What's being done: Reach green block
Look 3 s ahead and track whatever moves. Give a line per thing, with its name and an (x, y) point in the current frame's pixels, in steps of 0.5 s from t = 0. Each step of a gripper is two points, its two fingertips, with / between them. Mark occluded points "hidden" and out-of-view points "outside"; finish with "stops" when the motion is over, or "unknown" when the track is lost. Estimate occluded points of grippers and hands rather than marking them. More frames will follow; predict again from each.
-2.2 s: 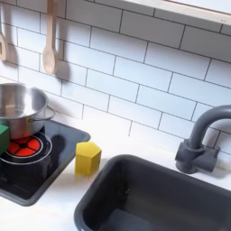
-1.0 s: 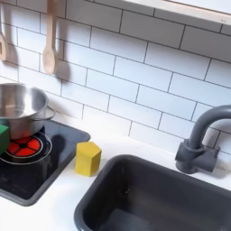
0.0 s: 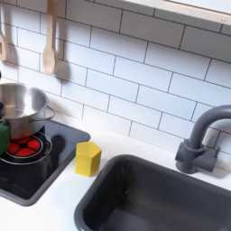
black robot gripper: outside outside outside (6, 151)/(0, 141) (7, 153)/(0, 144) (6, 157)/(0, 148) (6, 162)/(0, 153)

